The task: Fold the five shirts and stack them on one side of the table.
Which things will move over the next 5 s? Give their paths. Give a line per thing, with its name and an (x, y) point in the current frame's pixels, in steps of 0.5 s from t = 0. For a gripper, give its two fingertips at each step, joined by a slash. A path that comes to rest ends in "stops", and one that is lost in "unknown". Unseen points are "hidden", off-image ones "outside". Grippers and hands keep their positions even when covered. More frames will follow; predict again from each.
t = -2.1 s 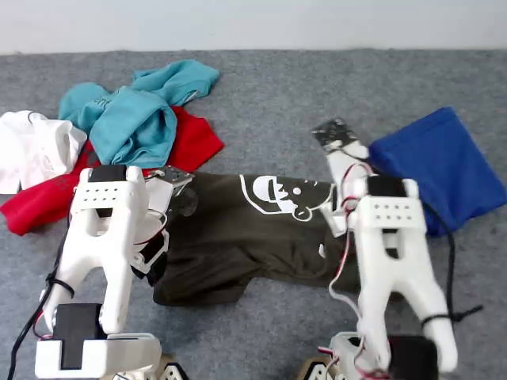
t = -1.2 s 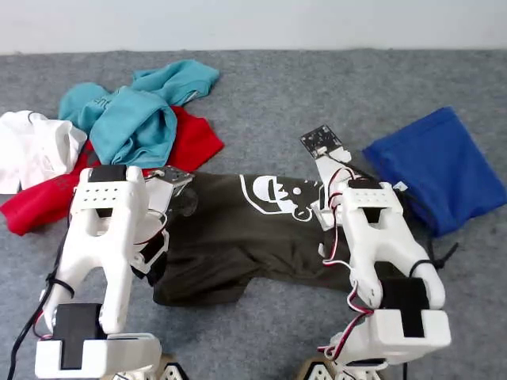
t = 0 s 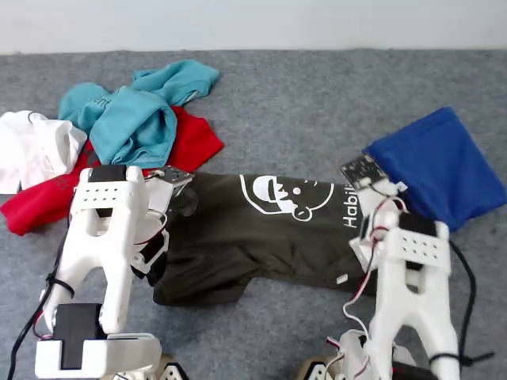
left gripper: (141, 274)/(154, 282) (141, 274)/(154, 282) (141, 274)/(154, 282) (141, 274)/(154, 282) (141, 274)/(154, 282) (141, 273)/(154, 281) (149, 241)/(164, 245) (170, 212)/(186, 215) (150, 197)/(166, 203) (157, 202)/(172, 207) (149, 201)/(165, 205)
right gripper: (383, 283)/(394, 279) (393, 298)/(404, 297) (405, 289)/(416, 289) (417, 275)/(428, 276) (419, 246)/(430, 248) (404, 197)/(416, 199) (398, 194)/(411, 192) (388, 233)/(401, 229) (386, 248)/(398, 245) (383, 260)/(395, 257) (360, 275)/(371, 271)

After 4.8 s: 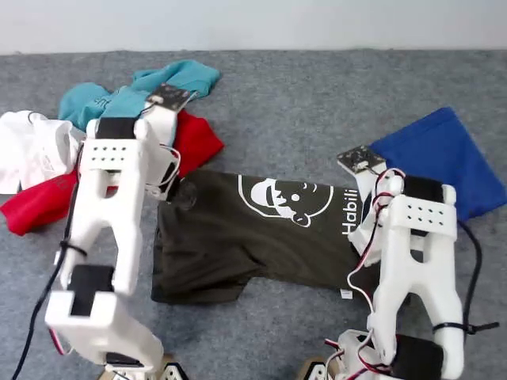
left gripper: (154, 198)/(170, 203) (142, 205)/(159, 210) (130, 212)/(148, 217) (120, 213)/(139, 217) (119, 213)/(138, 217) (119, 213)/(138, 217) (116, 212)/(135, 216) (119, 213)/(138, 217) (120, 218)/(139, 222) (134, 214)/(153, 218) (74, 201)/(94, 197)
right gripper: (377, 273)/(389, 270) (334, 277)/(343, 272) (291, 281)/(298, 273) (253, 274)/(259, 265) (235, 275)/(240, 266) (227, 275)/(233, 267) (225, 273)/(231, 264) (245, 240)/(251, 231) (248, 238)/(254, 230) (253, 244)/(260, 235) (257, 244)/(264, 235)

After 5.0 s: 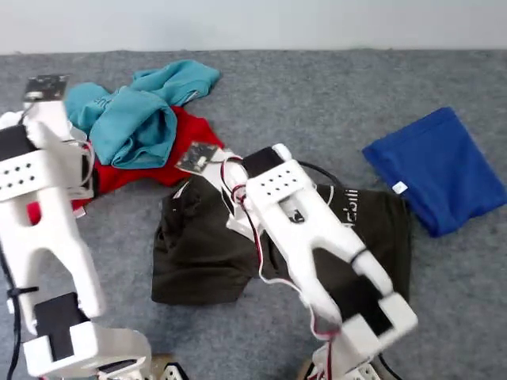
left gripper: (74, 201)/(94, 197) (74, 201)/(93, 197) (73, 201)/(93, 197) (72, 202)/(92, 198) (72, 202)/(92, 198) outside outside outside (0, 220)/(6, 206) stops
right gripper: (257, 244)/(264, 235) (223, 246)/(230, 237) (212, 254)/(219, 243) (201, 261)/(208, 248) (195, 273)/(201, 258) (196, 293)/(202, 274) (196, 313)/(203, 291) (198, 317)/(204, 296) (203, 306)/(206, 297) (205, 301)/(207, 295) (215, 278)/(218, 272)

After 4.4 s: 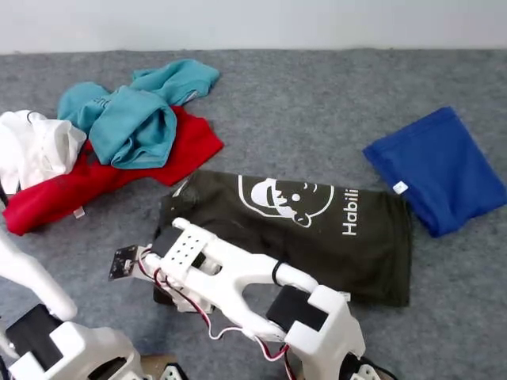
dark olive printed T-shirt: (280, 238) (282, 236) (285, 234) stops
left gripper: (0, 220)/(6, 206) (0, 221)/(7, 208) (0, 223)/(8, 210) (0, 223)/(9, 211) (0, 223)/(9, 211) (0, 223)/(9, 211) (33, 213)/(50, 206) (132, 215)/(151, 217) (159, 217)/(177, 221) (163, 218)/(181, 222) (167, 219)/(185, 223)
right gripper: (203, 306)/(205, 300) (213, 282)/(216, 277) (223, 259)/(227, 254) (229, 245)/(233, 240) (234, 241)/(240, 234) (240, 243)/(251, 230) (309, 233)/(326, 224) (375, 239)/(398, 241) (391, 245)/(410, 248) (395, 249)/(408, 252) (399, 253)/(406, 255)

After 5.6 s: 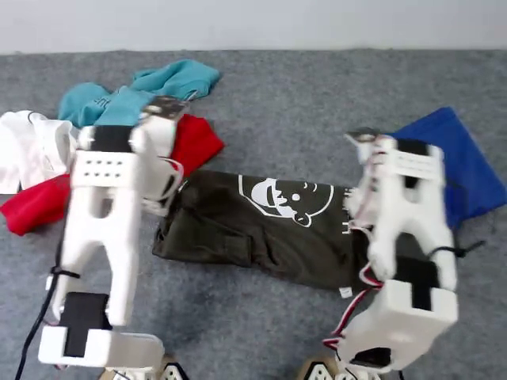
dark olive printed T-shirt: (280, 230) (243, 222) (226, 218) (223, 218) stops
left gripper: (153, 215)/(171, 219) (81, 226)/(100, 227) (57, 234)/(76, 232) stops
right gripper: (374, 241)/(380, 240) (274, 231)/(279, 227) (210, 228)/(215, 222) (197, 221)/(202, 215) (223, 217)/(228, 211) (210, 219)/(214, 214) (194, 220)/(199, 215) (220, 207)/(225, 202) (222, 225)/(227, 219) (224, 223)/(229, 218) (227, 224)/(232, 218)

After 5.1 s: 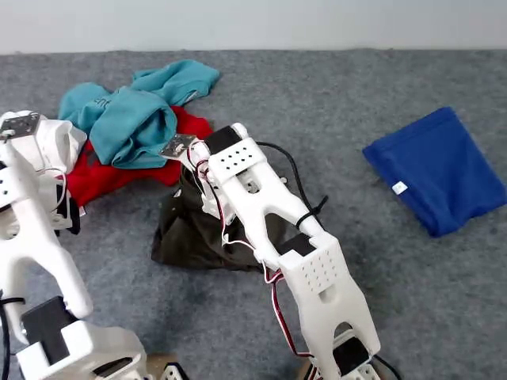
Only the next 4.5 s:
left gripper: (57, 234)/(76, 232) (57, 234)/(76, 232) (57, 234)/(76, 232) (57, 234)/(76, 232) (57, 234)/(76, 232) (57, 234)/(76, 232) (57, 234)/(76, 232) (52, 233)/(71, 230) (40, 230)/(59, 226) outside
right gripper: (227, 224)/(232, 218) (227, 223)/(232, 218) (223, 211)/(230, 203) (225, 213)/(234, 203) (226, 216)/(239, 202) (208, 227)/(220, 211) (191, 237)/(201, 221) (173, 248)/(182, 231) (155, 260)/(163, 242) (153, 261)/(161, 244)

